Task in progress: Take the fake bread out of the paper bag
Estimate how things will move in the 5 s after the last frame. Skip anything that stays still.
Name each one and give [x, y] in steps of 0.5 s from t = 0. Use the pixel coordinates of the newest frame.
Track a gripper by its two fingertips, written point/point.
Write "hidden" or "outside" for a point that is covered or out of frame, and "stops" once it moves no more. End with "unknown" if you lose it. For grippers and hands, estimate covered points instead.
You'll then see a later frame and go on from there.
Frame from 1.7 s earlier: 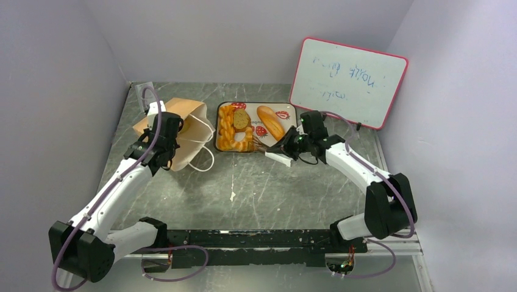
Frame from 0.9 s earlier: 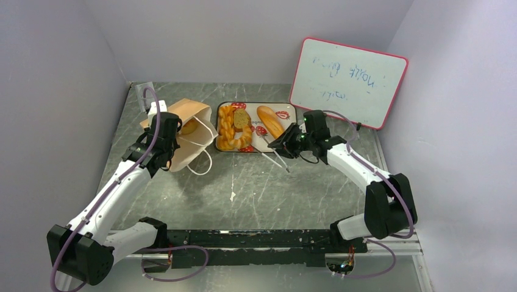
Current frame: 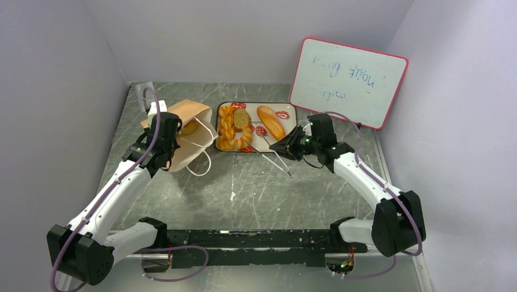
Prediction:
white-handled metal tongs: [271, 156] [255, 173] [242, 179] [232, 183] [235, 176] [235, 179] [232, 183] [229, 186] stops
robot's right gripper: [272, 148]/[274, 151] [251, 161]/[253, 162] [232, 174]/[234, 174] [230, 181]/[233, 181] [232, 179]/[235, 180] [230, 182]/[230, 182] [225, 188]/[226, 187] [219, 195]/[226, 190] [222, 192]/[234, 183] [233, 197]/[249, 185] [225, 196]/[239, 185]

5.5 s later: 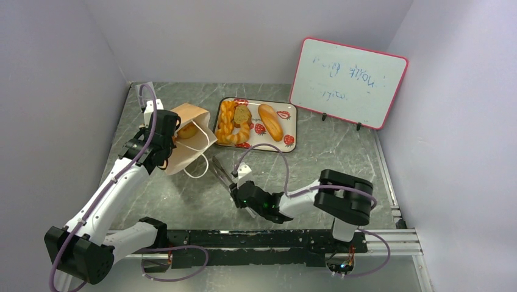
white-handled metal tongs: [233, 187] [241, 182] [243, 172] [243, 169] [239, 166] [230, 160] [216, 153] [200, 145] [196, 144] stops
robot's left gripper: [159, 142]/[162, 141] [162, 147]/[165, 146] [166, 151]/[169, 150] [168, 151]/[171, 150] [169, 150]/[172, 149] [170, 150]/[173, 149] [172, 150]/[174, 149] [176, 149]/[178, 148] stops
robot's right gripper: [232, 194]/[238, 189] [239, 187]/[245, 184] [239, 174]/[246, 171] [241, 171]/[247, 170] [235, 169]/[240, 169] [229, 162]/[234, 162] [214, 155]/[219, 157] [199, 143]/[203, 147] [195, 152]/[200, 156] [197, 146]/[203, 153] [197, 146]/[203, 153]

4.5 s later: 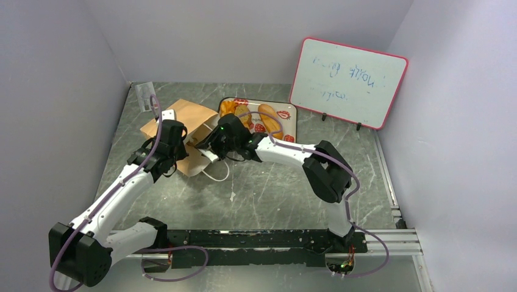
white-handled metal tongs: [195, 144] [196, 145] [197, 144] [202, 144] [201, 142] [194, 138] [198, 141] [215, 150] [240, 152] [258, 152] [270, 153]
round bread roll: hidden hidden hidden hidden hidden hidden hidden [198, 142] [212, 136] [230, 134] [247, 137]
robot's left gripper: [179, 149]/[181, 149] [179, 150]/[182, 150] [179, 151]/[182, 150] [181, 151]/[183, 151] [181, 151]/[183, 151] [180, 151]/[183, 151] [180, 151]/[182, 150] [178, 150]/[181, 149] [178, 146]/[180, 146] [173, 143]/[176, 142] [168, 140]/[170, 140]
robot's right gripper: [197, 147]/[203, 153] [197, 146]/[203, 153] [196, 142]/[202, 150] [201, 141]/[205, 149] [203, 140]/[207, 148] [196, 134]/[200, 141] [202, 141]/[203, 143] [219, 149]/[220, 151] [241, 154]/[242, 156] [266, 147]/[267, 149] [272, 152]/[273, 154]

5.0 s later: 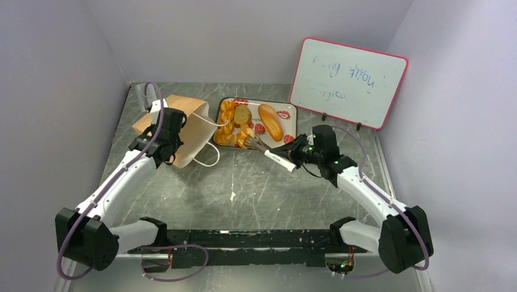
white-handled metal tongs: [270, 153] [276, 150] [280, 148] [281, 148] [281, 150] [281, 152] [280, 150] [283, 146] [286, 145] [271, 146] [257, 148]
round bread roll: [246, 137] [253, 134] [258, 131] [259, 129] [260, 130] [260, 131] [260, 131] [260, 131] [261, 131] hidden hidden
robot's right gripper: [272, 152]/[273, 154] [279, 149]/[280, 151] [283, 146]/[284, 149] [285, 148]/[285, 151] [283, 149]/[284, 153] [284, 148]/[287, 156] [287, 151]/[287, 153] [288, 151]/[288, 153] [292, 149]/[293, 151] [293, 134]/[293, 135] [255, 149]/[256, 149]

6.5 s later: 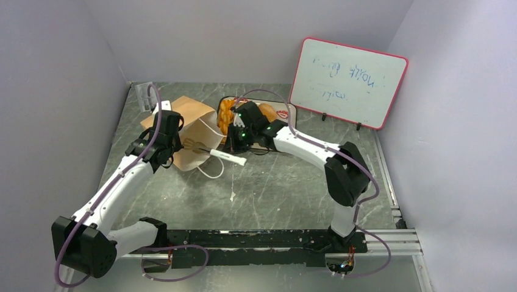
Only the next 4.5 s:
brown paper bag: [184, 131] [183, 132] [182, 132] [181, 133] [179, 133] [178, 134] [177, 134] stops
white-handled metal tongs: [214, 152] [213, 153] [211, 155] [210, 156] [208, 157] [207, 158] [206, 159] [204, 160] stops
robot's left gripper: [171, 142]/[173, 141] [171, 146]/[173, 146] [174, 155]/[176, 154] stops
robot's right gripper: [222, 154]/[222, 154] [213, 163]/[214, 163] [210, 166]/[215, 165] [211, 166]/[221, 162] [202, 174]/[219, 164] [203, 177]/[216, 168] [206, 174]/[219, 164] [203, 174]/[216, 163] [203, 177]/[214, 167] [206, 177]/[213, 171]

